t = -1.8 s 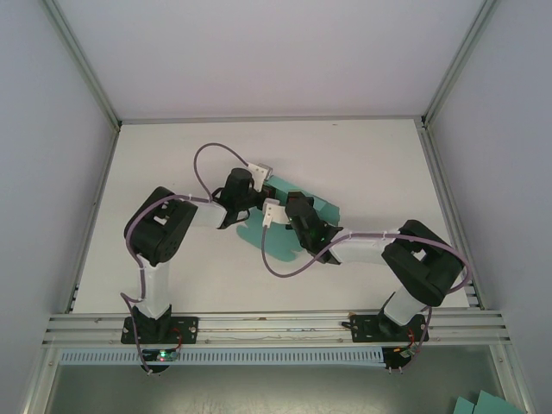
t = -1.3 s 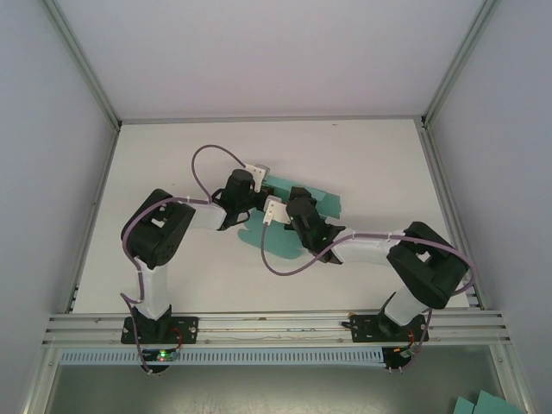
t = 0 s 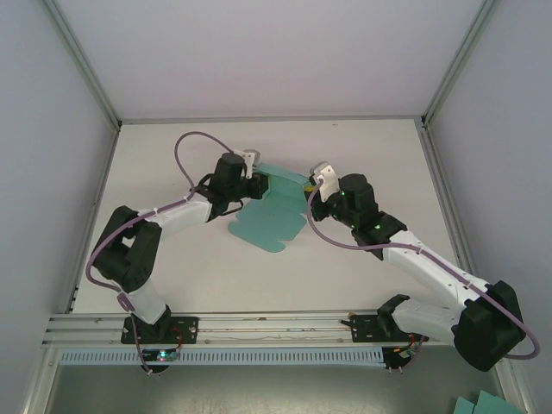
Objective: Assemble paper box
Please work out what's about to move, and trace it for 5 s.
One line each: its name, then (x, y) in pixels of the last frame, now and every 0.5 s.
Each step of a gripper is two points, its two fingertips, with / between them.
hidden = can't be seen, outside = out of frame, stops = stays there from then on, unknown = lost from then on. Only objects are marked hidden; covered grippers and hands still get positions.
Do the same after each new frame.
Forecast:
robot's left gripper: (265, 179)/(266, 179) (261, 183)/(263, 183) (250, 191)/(251, 191) (250, 187)/(251, 187) (249, 186)/(251, 186) (247, 184)/(248, 184) (244, 180)/(245, 180) (243, 181)/(245, 181) (246, 185)/(247, 185) (246, 186)/(247, 186) (250, 190)/(251, 190)
robot's right gripper: (305, 186)/(305, 185) (303, 187)/(303, 187) (303, 187)/(320, 176) (301, 166)/(328, 152) (285, 183)/(309, 168) (281, 176)/(311, 164) (319, 199)/(352, 192) (310, 203)/(339, 196) (293, 193)/(321, 186) (295, 192)/(326, 186) (337, 191)/(370, 187)

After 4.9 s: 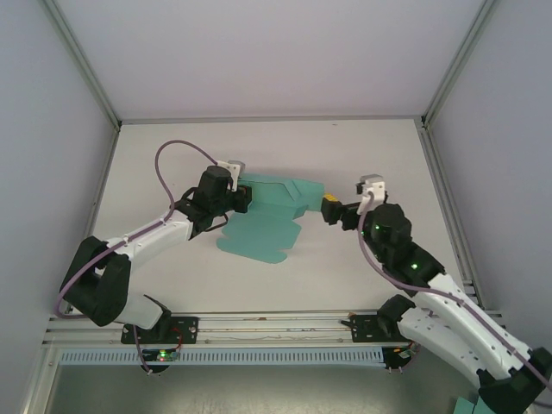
robot's right gripper: (327, 192)/(359, 186) (331, 194)/(361, 190) (290, 210)/(313, 197) (282, 208)/(303, 195) (282, 208)/(302, 197) (291, 198)/(297, 195) (304, 188)/(305, 188) (305, 192)/(319, 190) (348, 187)/(373, 188) (298, 204)/(314, 196) (276, 209)/(290, 198)

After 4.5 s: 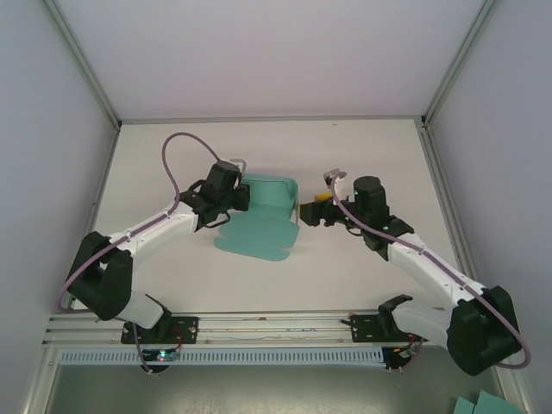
teal paper box: (261, 214) (259, 214) (266, 211) (275, 207) (281, 206) (284, 203) (289, 199) (298, 198) (295, 202) (293, 203) (292, 207)
robot's left gripper: (245, 190)/(246, 190) (244, 190)/(245, 190) (246, 190)/(247, 190) (250, 192)/(251, 192) (254, 190)/(255, 191) (256, 190)/(258, 190) (258, 187)/(259, 188) (266, 188)/(268, 189) (266, 190)/(267, 190) (264, 190)/(265, 190) (262, 192)/(264, 192)
robot's right gripper: (297, 204)/(313, 196) (276, 209)/(290, 198) (282, 197)/(295, 191) (297, 189)/(298, 189) (300, 184)/(305, 184) (300, 179)/(305, 178) (306, 176)/(307, 176) (319, 177)/(319, 177) (312, 179)/(327, 178) (303, 176)/(316, 175) (303, 181)/(313, 180)

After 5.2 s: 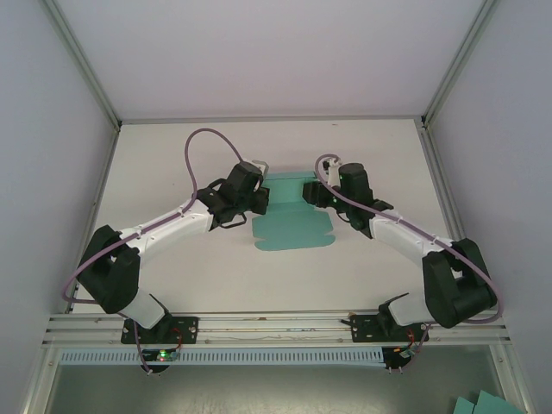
teal paper box: (292, 209) (291, 212) (291, 207) (294, 199) (297, 195) (296, 195) (294, 198) (292, 201) (286, 207) (279, 213) (276, 219)
robot's left gripper: (263, 193)/(264, 193) (263, 195)/(264, 195) (263, 195)/(264, 196) (263, 187)/(264, 187) (267, 183)/(268, 183) (267, 178)/(269, 178) (261, 178)/(263, 178) (263, 182)/(264, 182) (263, 183)/(265, 182) (250, 179)/(251, 179) (268, 204)/(268, 205)
robot's right gripper: (304, 184)/(315, 183) (306, 192)/(315, 190) (308, 186)/(310, 186) (315, 176)/(316, 176) (318, 168)/(320, 167) (322, 171)/(324, 172) (318, 176)/(319, 177) (317, 179)/(319, 180) (315, 175)/(325, 177) (309, 167)/(337, 168) (353, 182)/(384, 189)

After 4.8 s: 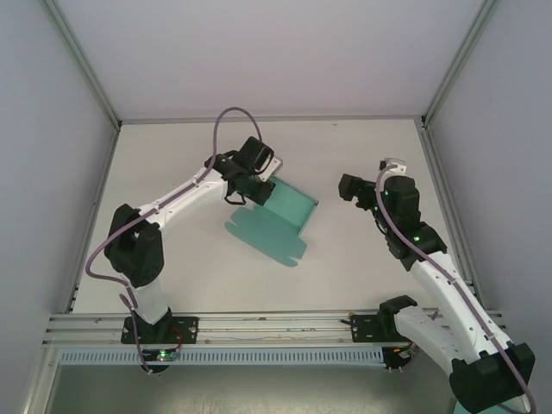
teal paper box: (275, 217) (277, 221) (280, 225) (281, 227) (281, 227) (281, 228) (280, 226) (275, 219) (275, 193) (274, 178) (269, 177)
robot's left gripper: (265, 191)/(266, 192) (273, 220)/(274, 221) (273, 210)/(276, 221) (281, 183)/(291, 214) (212, 176)/(243, 187) (190, 209)/(222, 209) (195, 211)/(226, 212) (196, 211)/(227, 212) (188, 207)/(219, 203) (233, 185)/(253, 184) (248, 177)/(265, 178)
robot's right gripper: (347, 174)/(377, 179) (357, 192)/(387, 199) (358, 196)/(388, 203) (349, 195)/(379, 197) (303, 168)/(321, 157) (279, 198)/(287, 187) (282, 213)/(286, 205) (288, 215)/(290, 213) (297, 193)/(298, 192) (278, 172)/(280, 172) (268, 174)/(269, 174)

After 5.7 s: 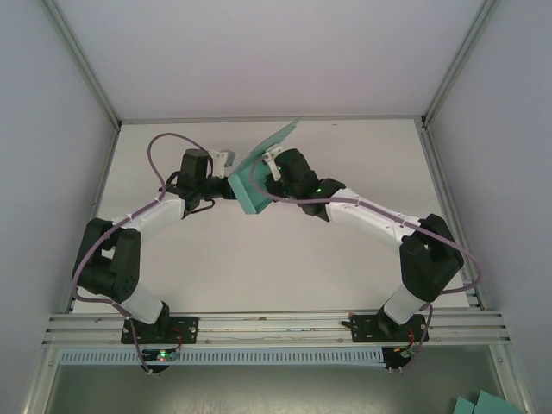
teal paper box: (262, 175) (301, 174) (303, 194) (296, 201) (294, 201) (295, 201) (297, 198) (297, 185) (294, 170) stops
robot's left gripper: (240, 182)/(260, 183) (230, 178)/(255, 182) (201, 203)/(230, 204) (200, 203)/(229, 204) (203, 206)/(232, 208) (208, 209)/(236, 211) (213, 208)/(240, 210) (225, 202)/(250, 199) (257, 178)/(275, 178) (261, 179)/(268, 180) (268, 178)/(270, 178)
robot's right gripper: (270, 173)/(272, 172) (311, 174)/(313, 174) (320, 210)/(321, 210) (303, 218)/(316, 217) (313, 209)/(331, 210) (310, 210)/(324, 211) (316, 215)/(317, 215) (321, 203)/(322, 203) (310, 186)/(311, 186) (311, 185)/(312, 185) (316, 184)/(317, 184)

